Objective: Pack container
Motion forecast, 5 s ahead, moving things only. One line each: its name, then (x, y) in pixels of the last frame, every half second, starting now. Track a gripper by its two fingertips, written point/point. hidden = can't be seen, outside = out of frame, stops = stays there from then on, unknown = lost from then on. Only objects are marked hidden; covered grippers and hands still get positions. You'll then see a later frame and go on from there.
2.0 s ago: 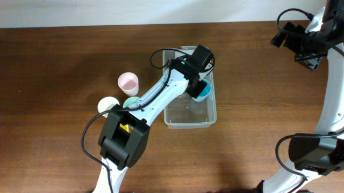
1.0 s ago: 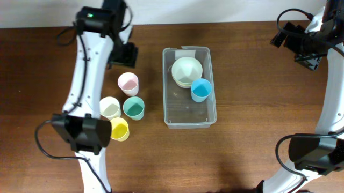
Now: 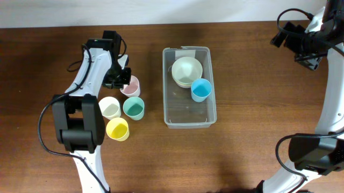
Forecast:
pink cup: (130, 86) (144, 65) (189, 81) (202, 86) (201, 90) stops
cream cup: (109, 108) (109, 108) (109, 108) (109, 108) (109, 108) (109, 108) (109, 108) (109, 108) (108, 107) (139, 100) (170, 92)
robot's left gripper: (122, 88)/(123, 88) (128, 63)/(128, 63) (187, 77)/(187, 78) (196, 81)/(197, 81) (185, 73)/(200, 85) (143, 61)/(168, 74) (102, 88)/(127, 89) (88, 101)/(101, 98) (99, 111)/(103, 109) (95, 91)/(95, 91) (137, 64)/(137, 64)

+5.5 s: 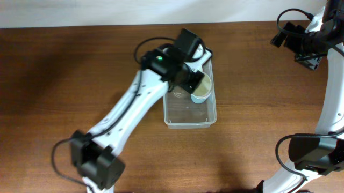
green cup: hidden (134, 108) hidden hidden (134, 108) (134, 108) (134, 108) (134, 108) (134, 108) (129, 94) (170, 90)
robot's left gripper: (193, 80)/(194, 80) (194, 83)/(194, 83) (179, 77)/(196, 92) (137, 62)/(161, 72) (111, 87)/(132, 89) (116, 101)/(131, 101) (108, 104)/(129, 104) (106, 111)/(125, 110) (116, 108)/(128, 107) (119, 92)/(120, 92) (165, 72)/(165, 72)

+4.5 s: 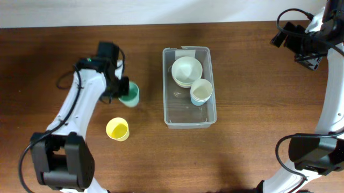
green cup: (129, 94) (170, 90) (202, 88) stops
yellow cup: (118, 129) hidden hidden (118, 129) (118, 129) (118, 129) (118, 129) (118, 126) (121, 109) (124, 92) (159, 73)
robot's left gripper: (119, 92)/(120, 92) (165, 72)/(165, 72) (195, 84)/(195, 84) (176, 67)/(199, 83) (111, 81)/(139, 87) (101, 116)/(124, 115) (99, 126)/(121, 124) (98, 134)/(113, 130) (104, 127)/(112, 125) (112, 114)/(112, 114) (155, 56)/(156, 56)

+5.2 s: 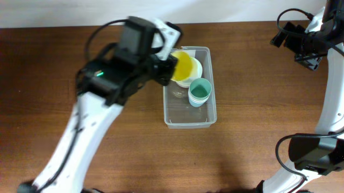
yellow cup: (182, 66) (199, 82) (201, 87) stops
robot's left gripper: (174, 60)/(175, 61) (191, 75)/(191, 75) (173, 45)/(197, 63) (103, 52)/(135, 57) (89, 53)/(122, 53) stops
robot's right gripper: (271, 42)/(294, 58) (271, 42)/(294, 58) (271, 42)/(294, 58) (271, 42)/(294, 58) (271, 42)/(294, 58) (270, 42)/(294, 58) (269, 32)/(300, 44) (282, 51)/(317, 61) (265, 100)/(297, 106) (257, 117)/(286, 122) (252, 122)/(280, 127)

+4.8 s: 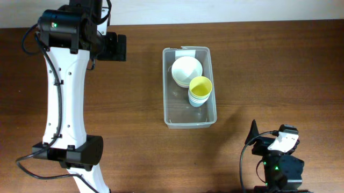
robot's left gripper: (89, 53)/(122, 54) (89, 53)/(122, 54) (89, 53)/(122, 54) (86, 51)/(119, 52) (52, 51)/(91, 48) (58, 112)/(92, 106) (71, 133)/(102, 127) (77, 137)/(106, 131) stops

